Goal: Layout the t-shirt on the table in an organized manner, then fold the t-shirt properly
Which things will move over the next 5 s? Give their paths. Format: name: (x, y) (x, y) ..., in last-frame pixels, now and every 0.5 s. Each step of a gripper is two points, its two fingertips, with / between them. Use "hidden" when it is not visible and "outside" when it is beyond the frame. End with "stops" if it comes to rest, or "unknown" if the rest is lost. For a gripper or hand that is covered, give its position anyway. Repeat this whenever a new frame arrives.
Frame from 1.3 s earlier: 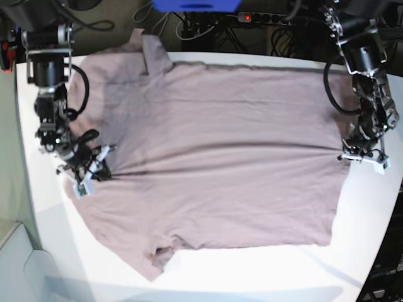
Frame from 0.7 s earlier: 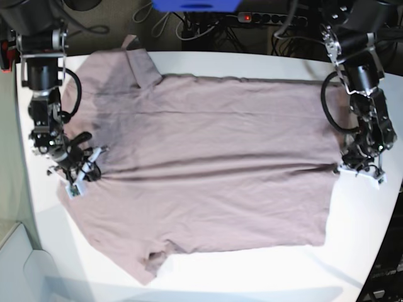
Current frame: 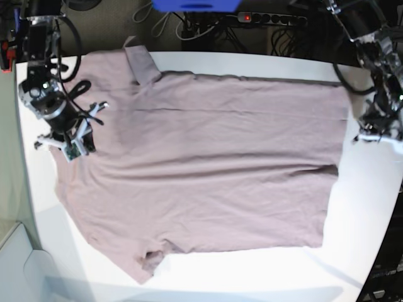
mauve t-shirt: (193, 160) (193, 160) (193, 160) (193, 160) (193, 160) (193, 160) (193, 160) (193, 160) (193, 160) (191, 165) (192, 175)
robot's left gripper: (363, 142)/(363, 142) (362, 104)/(345, 114) (359, 87)/(346, 94) (355, 102)/(345, 108) (343, 107)/(342, 107) (342, 110)/(341, 111) (352, 112)/(352, 113) (353, 114)/(352, 114) (356, 116)/(355, 116) (366, 143)/(366, 143) (361, 154)/(360, 154)
robot's right gripper: (93, 151)/(89, 154) (95, 130)/(90, 133) (86, 122)/(82, 124) (87, 111)/(82, 114) (82, 103)/(77, 105) (86, 87)/(72, 93) (93, 77)/(75, 86) (97, 64)/(79, 72) (91, 74)/(89, 75) (83, 99)/(81, 99) (76, 132)/(75, 133)

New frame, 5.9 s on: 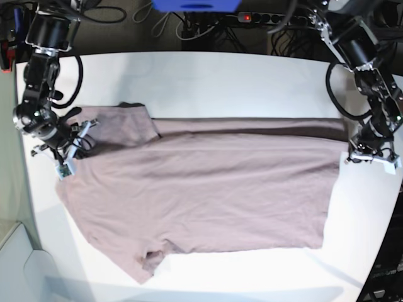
mauve t-shirt: (192, 185) (192, 185) (192, 185) (192, 185) (192, 185) (192, 185) (192, 185) (194, 184) (195, 193) (196, 191) (198, 179)
robot's left gripper: (354, 161)/(354, 162) (376, 161)/(355, 176) (352, 131)/(336, 142) (339, 136)/(338, 136) (337, 136)/(336, 137) (337, 136)/(336, 136) (337, 136)/(336, 136) (351, 144)/(350, 144) (362, 185)/(361, 185) (362, 178)/(361, 179) (367, 152)/(366, 152)
robot's right gripper: (84, 156)/(83, 157) (74, 148)/(57, 155) (78, 134)/(61, 141) (62, 135)/(45, 140) (60, 122)/(40, 127) (62, 127)/(41, 132) (69, 128)/(57, 132) (54, 133)/(52, 134) (55, 178)/(54, 179) (57, 160)/(56, 161) (58, 129)/(57, 130)

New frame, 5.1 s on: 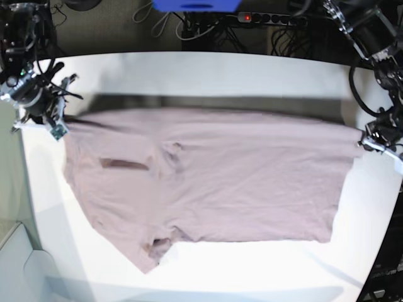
mauve t-shirt: (198, 177) (198, 157) (197, 142) (196, 137) (196, 137) (196, 137) (196, 137) (196, 137) (196, 137) (195, 136) (194, 130)
robot's left gripper: (367, 145)/(366, 145) (360, 108)/(359, 108) (358, 87)/(356, 87) (365, 84)/(349, 86) (401, 110)/(383, 119) (402, 157)/(378, 167) (397, 165)/(375, 176) (358, 183)/(337, 192) (339, 191)/(320, 194) (321, 192)/(321, 192) (338, 191)/(337, 191)
robot's right gripper: (63, 119)/(62, 120) (63, 85)/(62, 86) (56, 76)/(54, 77) (52, 69)/(38, 76) (40, 114)/(18, 123) (70, 196)/(50, 202) (99, 189)/(81, 193) (93, 190)/(91, 190) (93, 187)/(92, 188) (90, 188)/(89, 189) (72, 186)/(71, 186)

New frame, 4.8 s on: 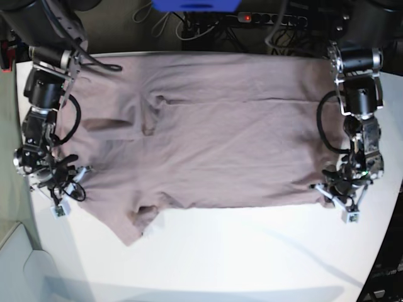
mauve t-shirt: (194, 135) (194, 121) (194, 111) (194, 103) (194, 99) (193, 98) stops
robot's left gripper: (325, 199)/(325, 199) (341, 187)/(340, 187) (350, 164)/(349, 164) (354, 144)/(354, 144) (348, 123)/(347, 123) (343, 120)/(342, 120) (344, 120)/(341, 120) (350, 113)/(336, 112) (353, 114)/(335, 114) (353, 111)/(334, 110) (352, 110)/(334, 110)
robot's right gripper: (80, 194)/(79, 195) (69, 173)/(67, 174) (73, 146)/(72, 147) (65, 142)/(63, 143) (67, 126)/(66, 127) (69, 116)/(67, 116) (76, 112)/(74, 113) (72, 118)/(55, 126) (75, 140)/(57, 150) (108, 159)/(92, 167) (96, 158)/(96, 158)

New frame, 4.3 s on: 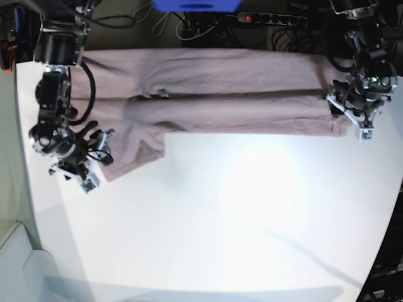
robot's left gripper: (352, 114)/(334, 113) (352, 111)/(334, 110) (351, 110)/(332, 110) (351, 111)/(333, 111) (351, 105)/(333, 104) (352, 114)/(333, 112) (362, 106)/(339, 105) (349, 109)/(327, 106) (353, 97)/(331, 97) (342, 104)/(323, 105) (328, 113)/(327, 113)
robot's right gripper: (108, 161)/(91, 170) (106, 162)/(103, 164) (81, 157)/(81, 158) (68, 116)/(67, 117) (73, 98)/(72, 98) (72, 92)/(57, 97) (86, 100)/(68, 107) (88, 100)/(71, 107) (89, 97)/(73, 104) stops

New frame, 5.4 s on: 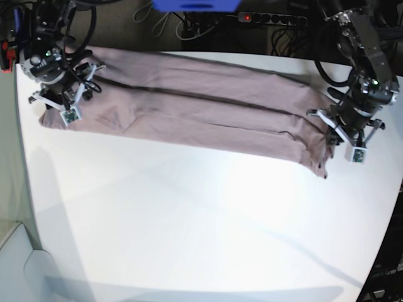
mauve t-shirt: (189, 105) (167, 102) (156, 99) (153, 99) (150, 99) (149, 99) (147, 98) (146, 101) stops
robot's left gripper: (328, 143)/(326, 142) (241, 134)/(240, 133) (175, 111)/(173, 110) (164, 101)/(162, 100) (161, 94)/(157, 89) (197, 128)/(182, 117) (235, 127)/(207, 112) (238, 127)/(211, 112) stops
robot's right gripper: (89, 98)/(72, 105) (88, 104)/(71, 111) (86, 109)/(69, 116) (86, 108)/(69, 115) (86, 108)/(69, 115) (79, 108)/(62, 115) (57, 109)/(35, 113) (61, 103)/(40, 106) (60, 109)/(58, 109) (49, 122)/(48, 122) (55, 112)/(54, 113)

